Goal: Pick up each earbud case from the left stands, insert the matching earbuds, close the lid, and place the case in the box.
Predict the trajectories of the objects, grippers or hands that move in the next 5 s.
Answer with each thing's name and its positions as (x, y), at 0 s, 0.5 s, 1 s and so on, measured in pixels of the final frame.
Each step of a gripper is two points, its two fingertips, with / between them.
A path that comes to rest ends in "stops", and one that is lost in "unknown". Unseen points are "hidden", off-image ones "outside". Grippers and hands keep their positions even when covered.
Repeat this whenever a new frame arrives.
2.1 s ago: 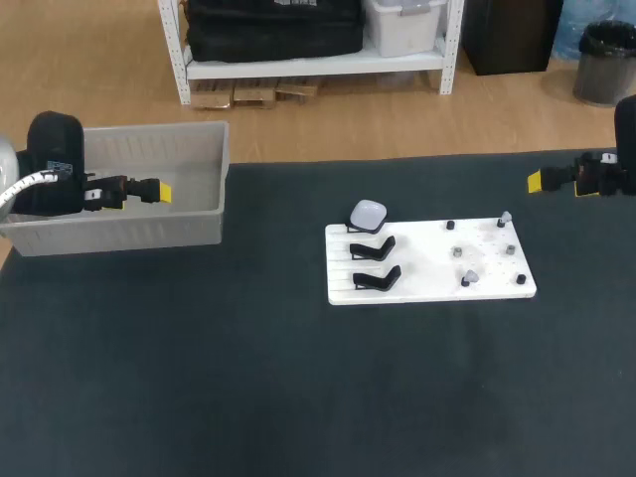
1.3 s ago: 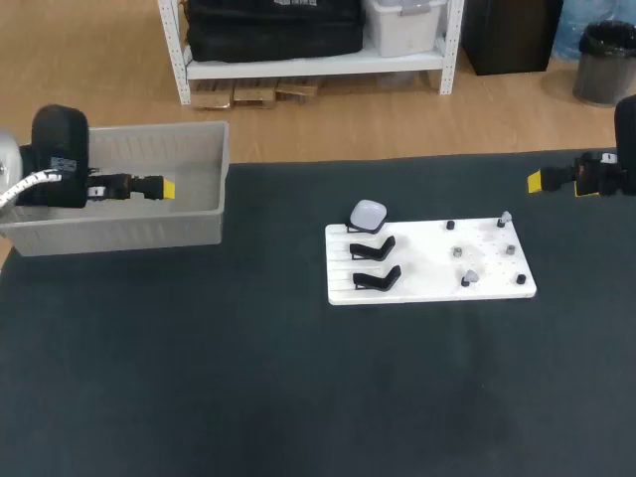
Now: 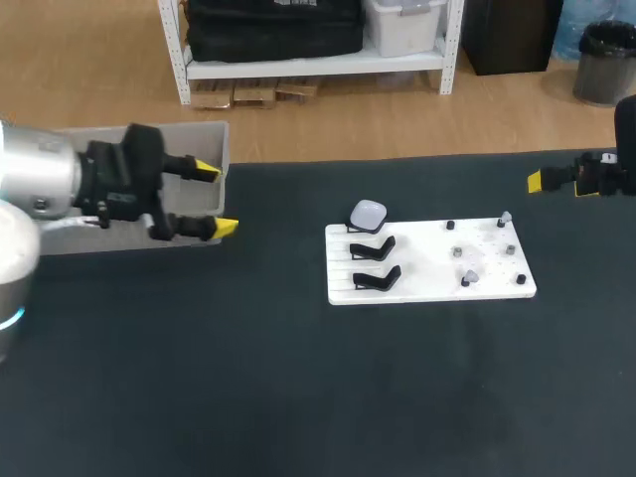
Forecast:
lavender earbud case: (368, 215) (368, 215) (368, 215) (368, 215) (368, 215) (368, 215) (368, 215) (368, 215) (368, 212) (366, 198) (375, 185)
robot's left gripper: (219, 177)/(234, 223) (276, 189)/(289, 232) (299, 194)/(312, 236) (331, 192)/(341, 230) (349, 197)/(357, 231) (361, 203)/(366, 232) (367, 208)/(371, 231) (368, 214)/(371, 229) (369, 218)/(370, 227) (365, 202)/(367, 211) (374, 186)/(375, 197)
robot's right gripper: (533, 187)/(577, 190) (533, 187)/(577, 190) (533, 187)/(577, 190) (533, 187)/(577, 190) (533, 187)/(577, 190) (533, 187)/(577, 190) (533, 187)/(577, 190) (533, 187)/(577, 190) (533, 187)/(577, 190) (533, 187)/(577, 190) (472, 204)/(516, 200)

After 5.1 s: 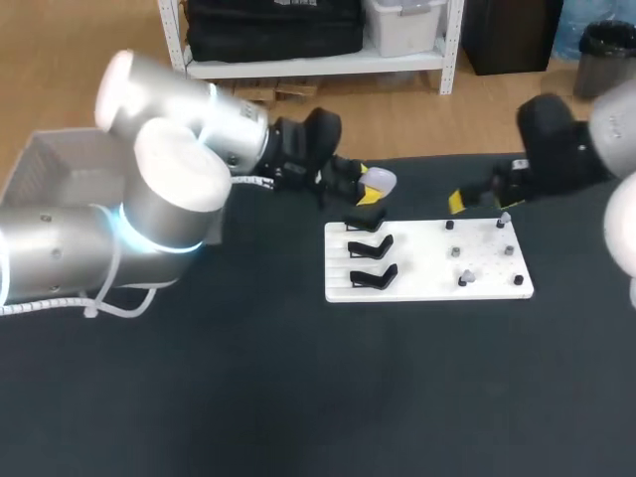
lavender earbud case: (378, 183) (395, 187) (394, 190) (394, 190) (386, 178) (375, 159) (374, 155) stops
robot's left gripper: (376, 183)/(378, 195) (393, 187)/(395, 199) (394, 190)/(396, 203) (395, 192)/(397, 205) (389, 183)/(391, 195) (378, 165)/(380, 176) (376, 163)/(378, 172) (377, 157)/(379, 167) stops
robot's right gripper: (458, 207)/(501, 203) (421, 211)/(462, 205) (411, 207)/(452, 203) (417, 197)/(459, 194) (457, 190)/(500, 178) (502, 207)/(548, 183) (502, 209)/(551, 182) (506, 221)/(556, 197) (501, 236)/(549, 213) (496, 230)/(532, 215) (500, 228)/(521, 220)

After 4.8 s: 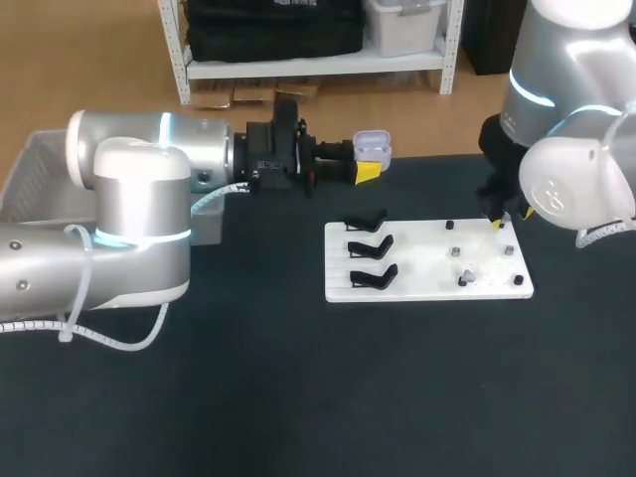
lavender earbud: (505, 218) (505, 218) (506, 218) (507, 217) (511, 202) (516, 187) (511, 175) (488, 161) (459, 150) (418, 133) (391, 133)
robot's right gripper: (498, 225)/(523, 215) (501, 229)/(522, 221) (500, 227)/(519, 220) (504, 223)/(513, 220) (508, 203)/(518, 201) (511, 188)/(521, 185) (514, 181)/(526, 179) (475, 163)/(486, 166) (461, 151)/(470, 156) (418, 135)/(429, 141) (390, 135)/(401, 139)

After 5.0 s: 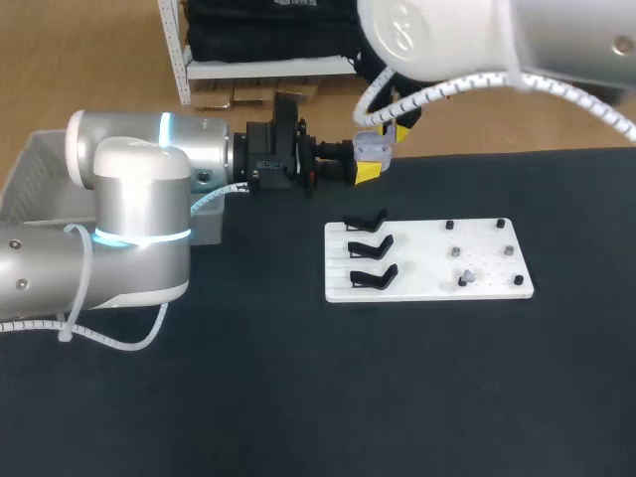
lavender earbud: (391, 133) (379, 138) (377, 140) (379, 144) (380, 148) stops
robot's right gripper: (390, 135)/(401, 139) (379, 141)/(389, 144) (379, 141)/(389, 144) (380, 144)/(390, 148) (380, 151)/(390, 154) (373, 141)/(397, 148) (382, 130)/(437, 144) (416, 146)/(484, 168) (442, 185)/(509, 203) (455, 244)/(518, 262) (456, 262)/(517, 284)

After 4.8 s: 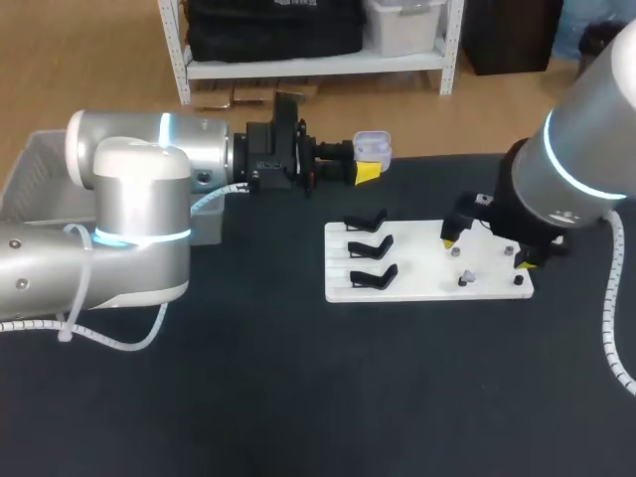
lavender earbud: (468, 276) (468, 276) (468, 276) (468, 276) (468, 277) (468, 275) (457, 254) (432, 214) (413, 186) (394, 162) (374, 143)
robot's right gripper: (454, 245)/(517, 263) (451, 276)/(510, 298) (454, 282)/(490, 297) (460, 282)/(480, 290) (461, 284)/(474, 289) (463, 284)/(473, 288) (458, 263)/(469, 265) (422, 221)/(433, 220) (413, 202)/(424, 201) (386, 168)/(396, 165) (364, 144)/(374, 140)

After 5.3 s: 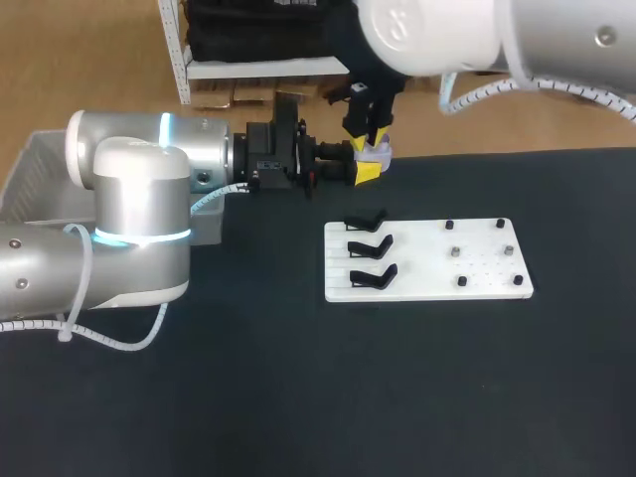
robot's right gripper: (362, 148)/(371, 144) (366, 147)/(375, 144) (367, 153)/(377, 150) (362, 156)/(378, 149) (358, 151)/(377, 143) (359, 134)/(378, 127) (375, 158)/(387, 154) (367, 160)/(380, 155) (360, 145)/(373, 141) (374, 107)/(389, 104) (373, 133)/(387, 131)

